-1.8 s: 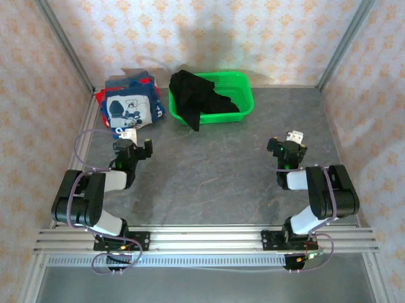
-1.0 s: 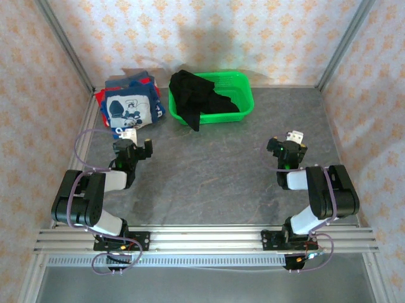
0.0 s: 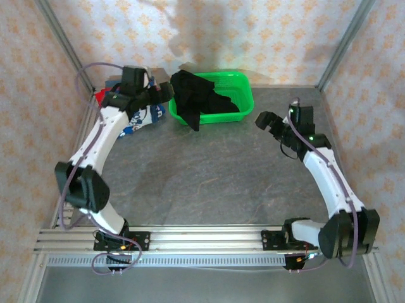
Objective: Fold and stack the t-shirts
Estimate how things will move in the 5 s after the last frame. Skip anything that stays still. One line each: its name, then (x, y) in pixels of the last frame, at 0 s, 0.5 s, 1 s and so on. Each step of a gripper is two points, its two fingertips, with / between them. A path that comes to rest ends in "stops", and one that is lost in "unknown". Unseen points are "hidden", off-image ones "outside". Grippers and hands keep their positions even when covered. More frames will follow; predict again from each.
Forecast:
black t-shirt: (197, 98) (197, 98) (198, 98) (199, 97) (200, 85) (171, 82) (159, 103) (187, 128) (203, 129) (191, 145) (178, 150)
green plastic basket: (211, 97) (211, 98) (211, 98) (211, 98) (221, 95) (268, 100) (305, 105) (307, 105) (302, 103) stops
robot's left gripper: (146, 97)/(168, 91) (173, 100)/(192, 94) (179, 104)/(196, 97) (191, 112)/(191, 112) (187, 71)/(188, 71) (149, 25)/(149, 25) (153, 46)/(153, 46) (193, 81)/(193, 81) (205, 79)/(205, 79) (173, 137)/(173, 137) (137, 156)/(147, 144)
robot's right gripper: (260, 120)/(277, 132) (244, 115)/(256, 128) (240, 111)/(250, 124) (240, 105)/(249, 118) (246, 109)/(247, 111) (289, 129)/(289, 132) (311, 135)/(310, 138) (307, 120)/(307, 137) (276, 112)/(285, 128) (259, 136)/(271, 149) (230, 151)/(242, 161)

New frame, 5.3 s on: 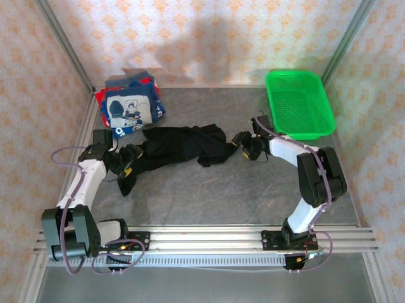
black t-shirt: (178, 150) (178, 150) (186, 142) (201, 129) (215, 117) (212, 110) (211, 106) (222, 113) (249, 119) (223, 134) (206, 143)
robot's left gripper: (131, 168)/(140, 155) (123, 180)/(131, 166) (129, 173)/(130, 172) (113, 135)/(113, 135) (105, 87)/(105, 87) (109, 83)/(109, 83) (82, 49)/(82, 49) (99, 71)/(99, 71) (122, 102)/(122, 102) (135, 113)/(135, 113) (128, 142)/(128, 142)
robot's right gripper: (235, 143)/(244, 152) (238, 143)/(244, 151) (239, 143)/(239, 143) (252, 109)/(252, 109) (278, 68)/(278, 68) (285, 63)/(285, 63) (307, 50)/(307, 50) (336, 44)/(336, 44) (348, 40)/(348, 40) (273, 61)/(273, 61) (227, 80)/(236, 86)

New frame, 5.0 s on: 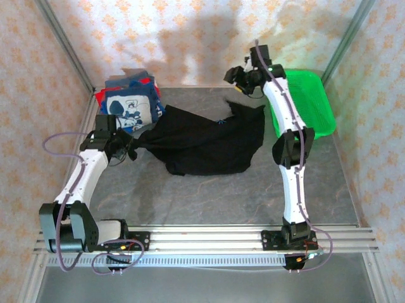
black t-shirt: (206, 143) (199, 145) (199, 145) (200, 143) (202, 145) (212, 147) (212, 148) (212, 148) (212, 148) (213, 152) (219, 162)
robot's left gripper: (128, 142)/(128, 142) (120, 151)/(131, 135) (129, 168)/(145, 158) (131, 179)/(141, 174) (137, 159)/(138, 159) (135, 166)/(137, 164) (126, 175)/(136, 164) (135, 162)/(148, 152) (148, 157)/(164, 152) (126, 173)/(143, 167) (138, 172)/(155, 167)
robot's right gripper: (226, 80)/(235, 87) (226, 137)/(243, 139) (219, 164)/(234, 161) (226, 155)/(227, 155) (244, 135)/(244, 135) (256, 114)/(256, 114) (226, 116)/(237, 117) (235, 142)/(248, 148) (232, 159)/(240, 167) (237, 165)/(237, 166) (268, 155)/(269, 156)

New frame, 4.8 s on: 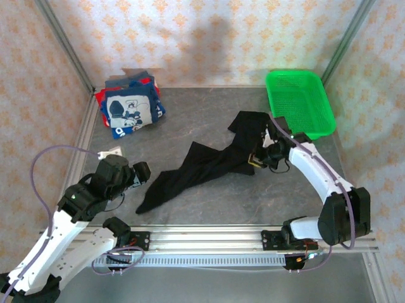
black t-shirt: (215, 158) (224, 168) (226, 170) (226, 169) (226, 167) (226, 166) (225, 163) (215, 157) (210, 155) stops
robot's left gripper: (128, 173)/(145, 167) (149, 175)/(165, 170) (173, 179)/(189, 175) (182, 179)/(182, 179) (187, 152)/(187, 152) (184, 137)/(189, 136) (197, 173)/(210, 172) (186, 157)/(186, 157) (173, 142)/(173, 142) (173, 150)/(173, 150) (171, 144)/(182, 146)
robot's right gripper: (251, 162)/(252, 162) (270, 176)/(277, 178) (270, 162)/(283, 170) (269, 159)/(272, 160) (276, 127)/(276, 127) (281, 123)/(281, 123) (277, 131)/(277, 132) (274, 142)/(274, 142) (274, 150)/(274, 150) (270, 163)/(270, 163) (271, 145)/(284, 146)

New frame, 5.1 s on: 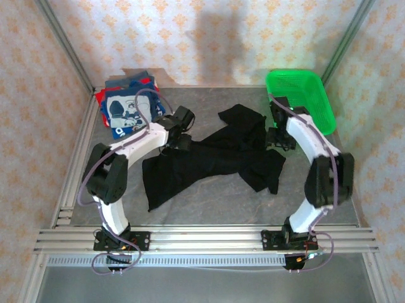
robot's left gripper: (169, 142)/(184, 144) (162, 145)/(182, 143) (142, 161)/(163, 158) (133, 167)/(155, 164) (133, 168)/(155, 165) (134, 168)/(156, 166) (141, 198)/(159, 191) (146, 208)/(161, 202) (161, 196)/(161, 196) (174, 164)/(174, 164) (161, 191)/(161, 191)
robot's right gripper: (272, 145)/(287, 147) (267, 186)/(279, 191) (269, 186)/(276, 189) (266, 169)/(266, 169) (267, 176)/(267, 176) (276, 163)/(276, 163) stops

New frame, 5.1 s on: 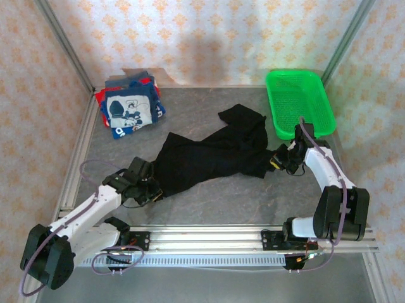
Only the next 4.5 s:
black t-shirt: (208, 155) (208, 155) (207, 156) (207, 156) (216, 149) (215, 136) (204, 124) (193, 111) stops
robot's left gripper: (159, 193)/(159, 193) (160, 191)/(164, 187) (160, 198)/(165, 193) (164, 202)/(169, 199) (162, 186)/(162, 186) (127, 144)/(127, 144) (117, 130)/(117, 130) (107, 77)/(107, 77) (107, 107)/(107, 107) (108, 43)/(108, 43)
robot's right gripper: (273, 163)/(273, 163) (273, 163)/(273, 164) (272, 164)/(273, 164) (273, 163)/(273, 163) (273, 158)/(274, 158) (294, 129)/(294, 129) (294, 115)/(294, 116) (301, 74)/(301, 75) (299, 93)/(299, 93) (299, 46)/(299, 46)

